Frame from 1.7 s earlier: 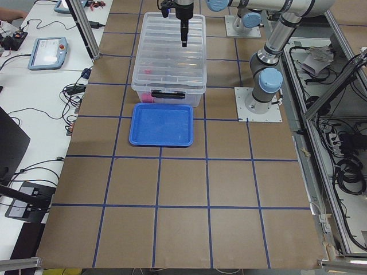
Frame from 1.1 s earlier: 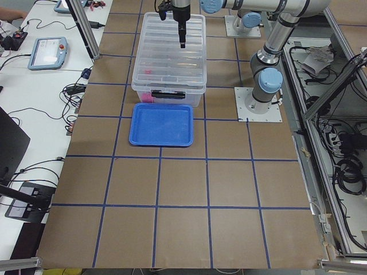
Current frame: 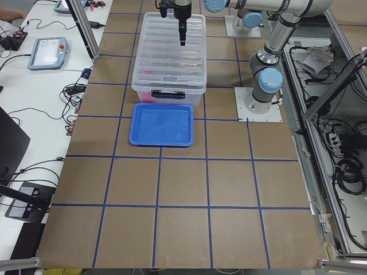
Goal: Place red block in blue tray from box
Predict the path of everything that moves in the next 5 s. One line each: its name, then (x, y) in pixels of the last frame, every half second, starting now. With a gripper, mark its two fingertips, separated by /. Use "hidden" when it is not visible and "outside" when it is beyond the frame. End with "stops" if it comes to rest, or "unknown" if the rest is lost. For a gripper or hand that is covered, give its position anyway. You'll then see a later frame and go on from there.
clear plastic box lid: (172, 50) (172, 50) (172, 47) (173, 40) (173, 33) (174, 29) stops
robot's left gripper: (183, 46)/(183, 35) (183, 48)/(183, 37) (184, 50)/(183, 39) (184, 51)/(183, 40) (180, 60)/(180, 48) (175, 74)/(176, 62) (174, 78)/(175, 67) (176, 82)/(176, 70) (177, 88)/(177, 76) (176, 90)/(176, 79) (177, 94)/(177, 83)
robot's right gripper: (178, 13)/(180, 6) (176, 18)/(177, 11) (175, 18)/(176, 10) (175, 12)/(175, 3) (175, 6)/outside (175, 3)/outside (176, 0)/outside outside outside outside outside

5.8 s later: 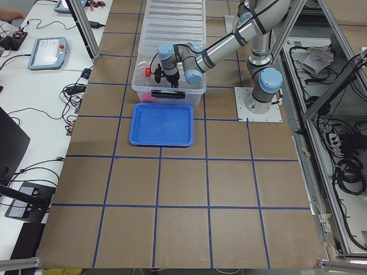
red block: hidden hidden (171, 88) (166, 86) (161, 84) (161, 96) (162, 110) (163, 123) (163, 126) stops
robot's left gripper: (177, 97)/(177, 86) (177, 96)/(178, 90) (173, 91)/(173, 86) (169, 77)/(169, 72) (163, 84)/(163, 79) (163, 107)/(164, 101) (165, 119)/(166, 114) (166, 126)/(167, 121) (166, 129)/(167, 124) (165, 131)/(166, 123) (164, 128)/(166, 115)

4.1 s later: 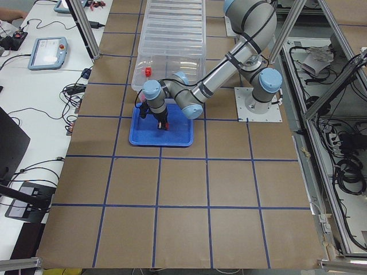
clear plastic box lid: (174, 27) (174, 27) (174, 27) (174, 27) (174, 27) (173, 31) (173, 39) (172, 46) (172, 50) stops
robot's left gripper: (166, 129)/(166, 124) (164, 133)/(166, 121) (163, 123)/(166, 110) (165, 86)/(167, 73) (171, 54)/(172, 43) (178, 46)/(177, 35) (178, 50)/(177, 39) (177, 53)/(178, 41) stops
robot's right gripper: outside outside outside outside outside (182, 1)/outside (179, 6)/outside (175, 13)/(175, 6) (172, 13)/(172, 6) outside outside

